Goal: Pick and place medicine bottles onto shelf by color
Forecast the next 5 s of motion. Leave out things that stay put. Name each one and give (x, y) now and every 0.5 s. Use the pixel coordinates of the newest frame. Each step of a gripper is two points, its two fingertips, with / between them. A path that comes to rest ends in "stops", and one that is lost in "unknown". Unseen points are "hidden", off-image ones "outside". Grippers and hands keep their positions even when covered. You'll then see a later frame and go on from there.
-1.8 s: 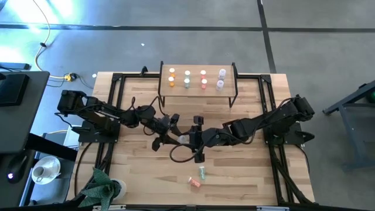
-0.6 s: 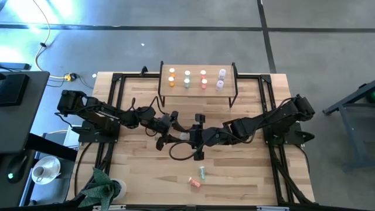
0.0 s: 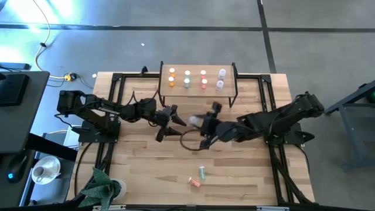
white medicine bottle: (197, 121) (213, 87) hidden hidden hidden hidden hidden (226, 93) (224, 91) stops
robot's right gripper: (191, 123)/(193, 117) (209, 87)/(213, 83) (211, 88)/(215, 85) (212, 86)/(216, 84) (215, 84)/(219, 82) (216, 88)/(220, 85) (229, 93)/(233, 90) (222, 93)/(226, 90) (220, 91)/(224, 89) (220, 90)/(225, 87) (221, 89)/(226, 86)

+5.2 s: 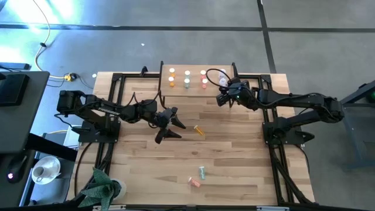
robot's left gripper: (185, 129)/(182, 137) (185, 129)/(182, 137) (185, 129)/(181, 137) (185, 129)/(181, 137) (177, 123)/(176, 131) (171, 123)/(170, 131) (171, 123)/(170, 131) (171, 123)/(170, 131) (171, 123)/(170, 131) (171, 123)/(170, 132) (174, 122)/(172, 131)
robot's right gripper: (220, 89)/(225, 86) (220, 86)/(225, 83) (213, 92)/(218, 88) (211, 115)/(216, 110) (202, 127)/(206, 121) (197, 131)/(201, 126) (198, 134)/(202, 129) (199, 135)/(203, 130) (199, 133)/(200, 132) (193, 135)/(194, 132) (199, 130)/(201, 126)

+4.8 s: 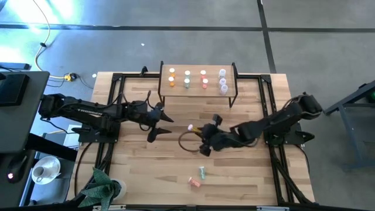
orange medicine bottle: (195, 130) (200, 121) (195, 126) (186, 135) (179, 142) (177, 143) (176, 143) (176, 143) (176, 144) (177, 140) (177, 127)
robot's left gripper: (173, 122)/(171, 132) (175, 123)/(173, 133) (175, 131)/(172, 141) (182, 133)/(178, 144) (179, 139)/(174, 150) (178, 139)/(173, 151) (178, 139)/(174, 151) (178, 141)/(174, 149) (177, 142)/(175, 147) (178, 141)/(176, 146) (180, 127)/(180, 132)
robot's right gripper: (196, 133)/(197, 130) (203, 123)/(205, 120) (186, 134)/(188, 130) (179, 144)/(180, 140) (179, 144)/(180, 140) (178, 146)/(178, 142) (176, 146)/(177, 142) (176, 146)/(177, 142) (177, 146)/(177, 142) (177, 145)/(178, 137) (183, 142)/(185, 133)

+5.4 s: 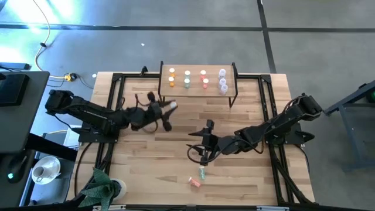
orange medicine bottle: (173, 107) (173, 90) stops
robot's left gripper: (176, 102)/(178, 106) (175, 86)/(178, 89) (172, 85)/(175, 88) (172, 86)/(175, 89) (172, 84)/(175, 87) (172, 84)/(175, 87) (171, 84)/(175, 88) (169, 79)/(175, 84) (162, 81)/(167, 87) (162, 102)/(165, 109) (174, 121)/(175, 129)
robot's right gripper: (186, 144)/(188, 134) (187, 144)/(189, 135) (187, 144)/(189, 135) (187, 144)/(189, 135) (187, 144)/(189, 135) (187, 144)/(189, 135) (187, 144)/(189, 135) (188, 144)/(189, 135) (189, 144)/(191, 135) (189, 144)/(191, 136) (192, 154)/(194, 146)

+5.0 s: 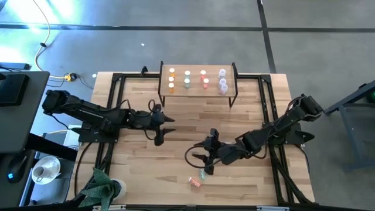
robot's left gripper: (174, 121)/(175, 129) (173, 119)/(174, 128) (166, 116)/(166, 124) stops
robot's right gripper: (192, 154)/(194, 146) (196, 162)/(198, 154) (198, 150)/(202, 143) (202, 165)/(207, 160) (198, 170)/(203, 165) (200, 170)/(206, 165) (205, 169)/(208, 166) (202, 163)/(205, 159) (210, 170)/(211, 165) (207, 176)/(206, 171) (204, 177)/(203, 172)

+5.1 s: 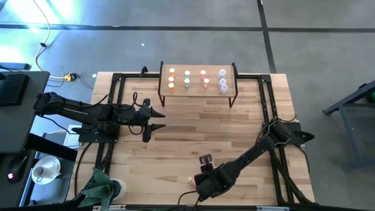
green medicine bottle: hidden hidden hidden hidden hidden hidden (178, 137) (177, 135) (174, 131) (170, 132) (170, 129)
robot's left gripper: (165, 117)/(166, 125) (165, 117)/(166, 125) (165, 117)/(166, 125) (165, 117)/(166, 125) (164, 121)/(164, 128) (162, 127)/(162, 134) (163, 128)/(163, 135) (168, 133)/(167, 140) (165, 134)/(163, 139) (164, 130)/(161, 134) (164, 131)/(161, 134)
robot's right gripper: (204, 177)/(203, 171) (208, 180)/(205, 174) (208, 176)/(205, 171) (210, 175)/(208, 170) (205, 165)/(204, 163) (192, 146)/(190, 146) (177, 137)/(175, 137) (177, 137)/(174, 137) (171, 131)/(169, 130) stops

